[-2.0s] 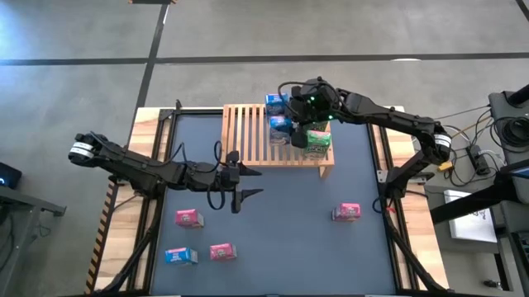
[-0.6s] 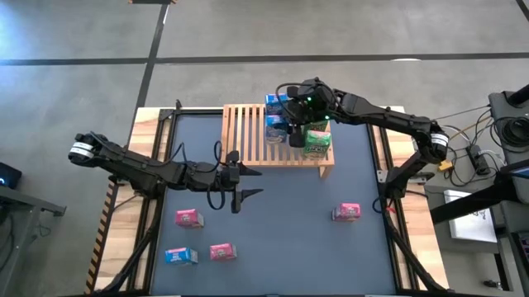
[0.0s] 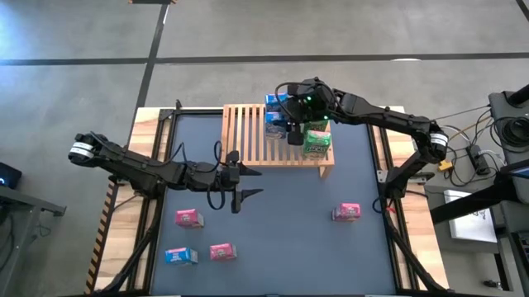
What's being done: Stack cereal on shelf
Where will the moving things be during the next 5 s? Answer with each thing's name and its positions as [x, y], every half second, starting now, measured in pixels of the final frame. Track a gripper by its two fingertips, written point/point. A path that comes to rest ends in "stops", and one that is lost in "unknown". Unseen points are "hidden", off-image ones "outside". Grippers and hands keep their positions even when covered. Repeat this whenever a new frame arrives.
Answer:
robot's left gripper: [262, 175]/[263, 189] [262, 175]/[263, 189] [262, 175]/[263, 189] [262, 175]/[263, 189] [262, 175]/[263, 189] [262, 175]/[264, 189] [254, 179]/[255, 192] [229, 186]/[231, 198] [215, 204]/[218, 216] [196, 212]/[200, 224] [194, 217]/[198, 227]
robot's right gripper: [274, 123]/[274, 113] [275, 124]/[275, 114] [275, 126]/[275, 112] [276, 123]/[277, 108] [281, 123]/[282, 107] [282, 154]/[279, 137] [295, 186]/[290, 170] [309, 196]/[304, 180] [313, 201]/[307, 185] stops

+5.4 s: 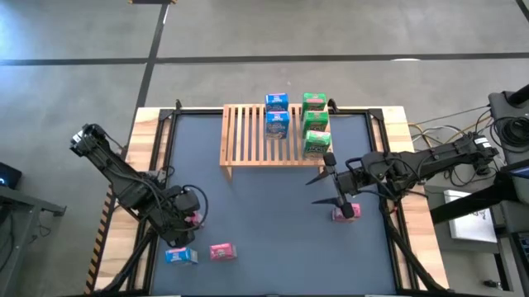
robot's left gripper: [194, 216]/[198, 227] [189, 221]/[192, 231] [179, 227]/[182, 237] [171, 237]/[175, 248] [181, 242]/[186, 256] [176, 241]/[183, 259] [177, 241]/[184, 260] [180, 243]/[185, 261] [176, 245]/[180, 263] [176, 247]/[179, 260] [176, 248]/[178, 258]

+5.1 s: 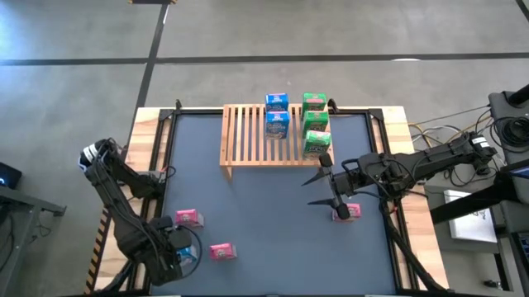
blue cereal box: [182, 256] [186, 251] [192, 240] [200, 229] [207, 222] [217, 214] [231, 199] [245, 178] [256, 158] [260, 160] [266, 174]
robot's left gripper: [176, 247]/[178, 257] [177, 246]/[179, 254] [181, 235]/[184, 244] [191, 221]/[193, 230] [197, 215]/[199, 223] [207, 211]/[208, 220] [224, 192]/[225, 202] [234, 170]/[234, 180] [247, 152]/[247, 162] [249, 151]/[250, 161] [257, 170]/[257, 180]
robot's right gripper: [307, 203]/[302, 187] [307, 203]/[302, 187] [307, 203]/[302, 187] [307, 203]/[302, 187] [307, 203]/[302, 187] [307, 203]/[302, 187] [306, 200]/[301, 184] [307, 199]/[302, 183] [306, 199]/[302, 183] [303, 195]/[300, 178] [288, 196]/[285, 180]

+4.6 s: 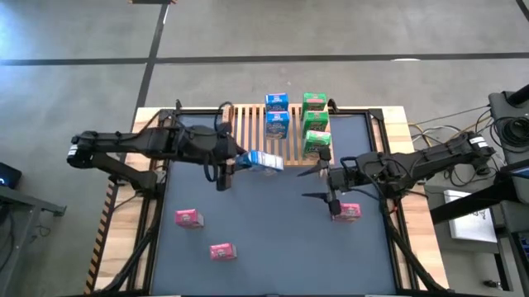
blue cereal box: [261, 162] [267, 177] [266, 181] [264, 183] [264, 185] [264, 186] [264, 186] [263, 186] [268, 184] [271, 182] [272, 180]
robot's left gripper: [251, 156]/[251, 165] [257, 172]/[257, 182] [256, 178]/[255, 185] [257, 181]/[256, 189] [257, 183]/[256, 191] [258, 183]/[257, 191] [259, 181]/[257, 194] [250, 175]/[248, 191] [235, 170]/[234, 186] [239, 174]/[238, 190] [247, 176]/[246, 193]
robot's right gripper: [301, 194]/[298, 177] [285, 197]/[282, 181] [269, 192]/[268, 176] [269, 187]/[270, 171] [269, 190]/[269, 175] [269, 190]/[269, 178] [270, 190]/[270, 180] [270, 190]/[270, 181] [275, 188]/[275, 179] [281, 185]/[281, 176] [282, 185]/[281, 175]

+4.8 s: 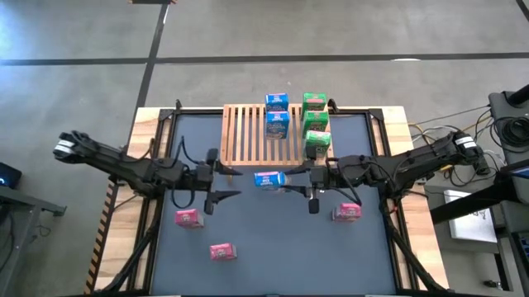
blue cereal box: [272, 180] [272, 180] [272, 181] [272, 182] [272, 182] [272, 182] [272, 182] [272, 182] [272, 182] [272, 176] [270, 156]
robot's left gripper: [242, 175]/[241, 191] [251, 171]/[250, 193] [251, 171]/[251, 192] [252, 171]/[251, 193] [252, 170]/[252, 192] [255, 172]/[255, 194] [257, 173]/[256, 195] [268, 172]/[268, 193] [270, 172]/[270, 189] [270, 172]/[270, 183] [267, 149]/[268, 159]
robot's right gripper: [282, 185]/[281, 175] [282, 185]/[281, 175] [282, 185]/[281, 176] [282, 186]/[281, 177] [282, 186]/[281, 177] [281, 187]/[281, 177] [281, 187]/[281, 177] [281, 187]/[281, 177] [281, 186]/[281, 177] [283, 188]/[282, 175] [300, 177]/[300, 160]

